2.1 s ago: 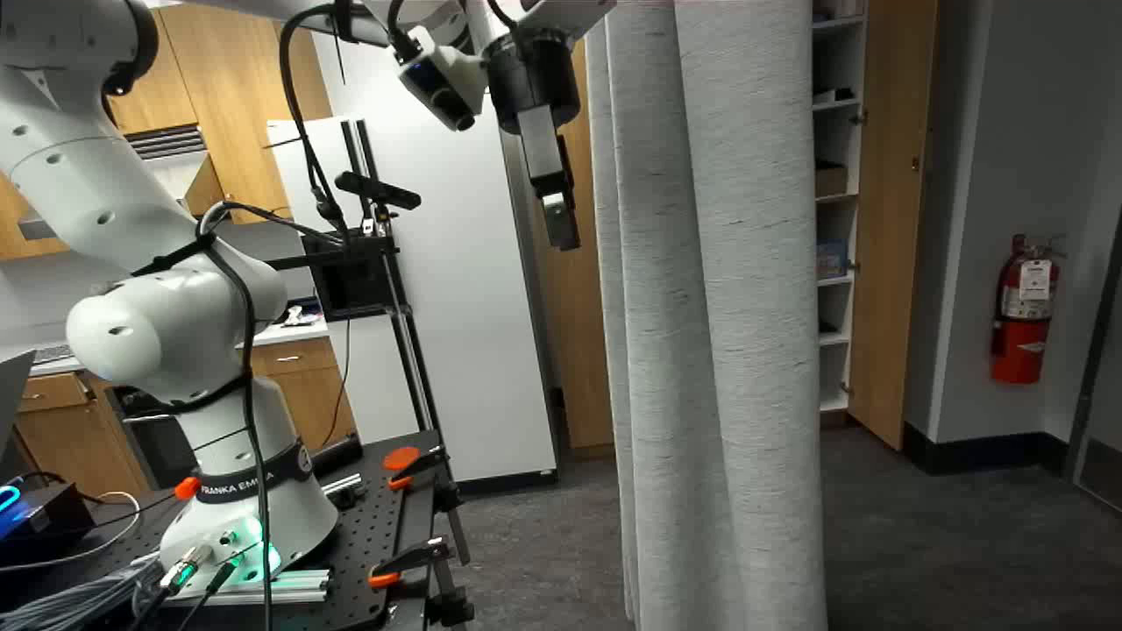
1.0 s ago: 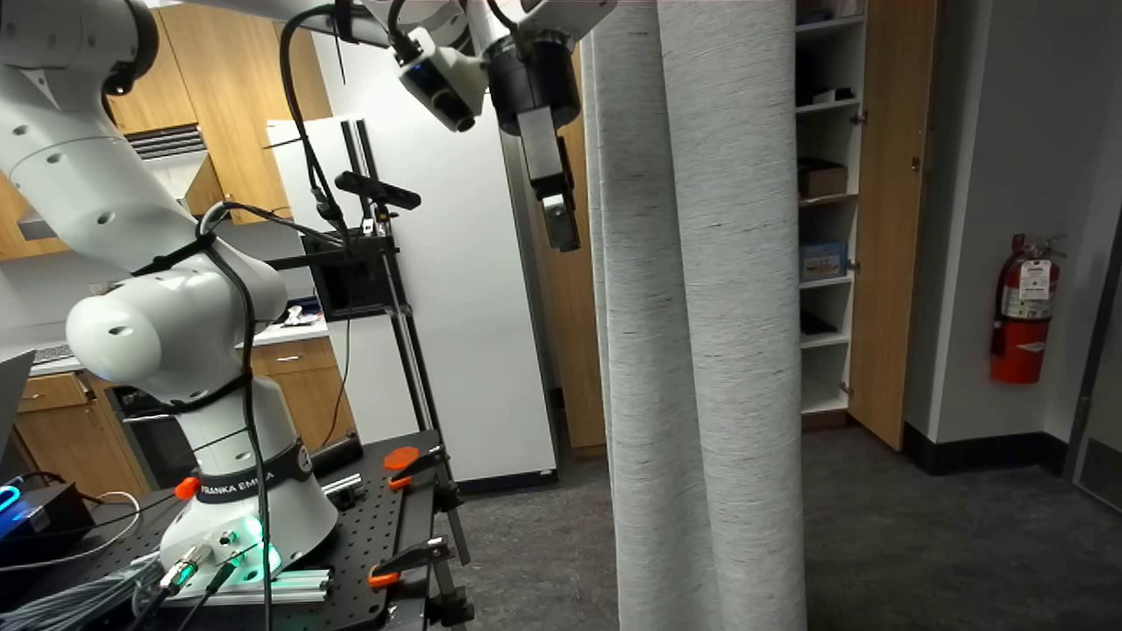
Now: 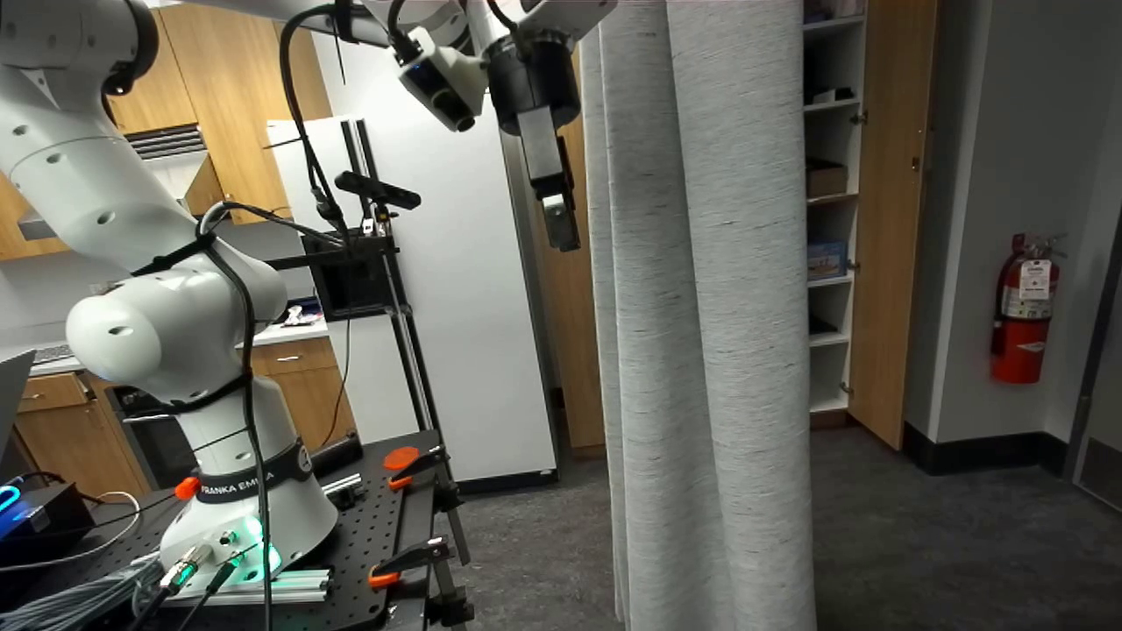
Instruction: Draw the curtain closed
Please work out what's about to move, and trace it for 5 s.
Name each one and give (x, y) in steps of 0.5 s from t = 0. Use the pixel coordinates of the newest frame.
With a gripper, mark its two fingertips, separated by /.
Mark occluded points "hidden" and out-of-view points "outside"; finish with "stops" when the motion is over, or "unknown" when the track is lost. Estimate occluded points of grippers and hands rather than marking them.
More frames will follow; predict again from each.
gripper: (565, 246)/(571, 252) (565, 246)/(571, 252) (569, 245)/(573, 250) (614, 218)/(603, 213) (648, 173)/(626, 168) (647, 177)/(626, 172) (695, 146)/(655, 158) (759, 99)/(698, 123) (737, 108)/(671, 129) (728, 111)/(663, 128) (750, 27)/(686, 56)

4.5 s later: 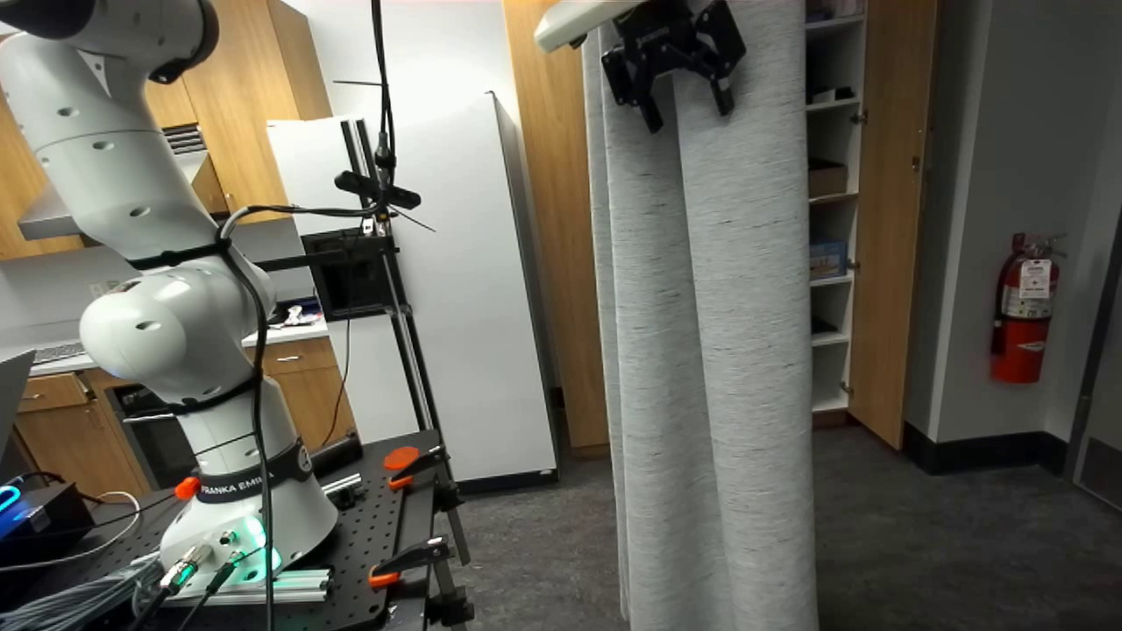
grey fabric curtain: (707, 305) (707, 306) (708, 307) (723, 307) (737, 307) (776, 308) (830, 311) (861, 312) stops
gripper: (727, 115)/(662, 132) (748, 34)/(684, 61) outside outside outside outside outside outside stops

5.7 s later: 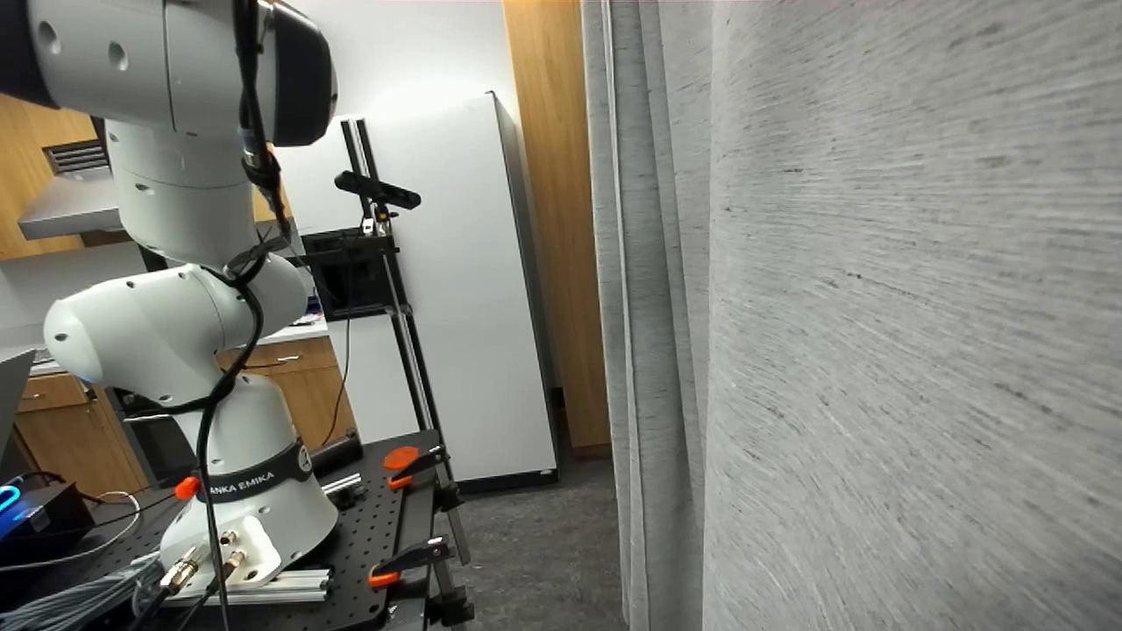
gripper: outside outside outside outside outside outside outside outside outside outside/(1044, 67) (1063, 14)/(917, 82)

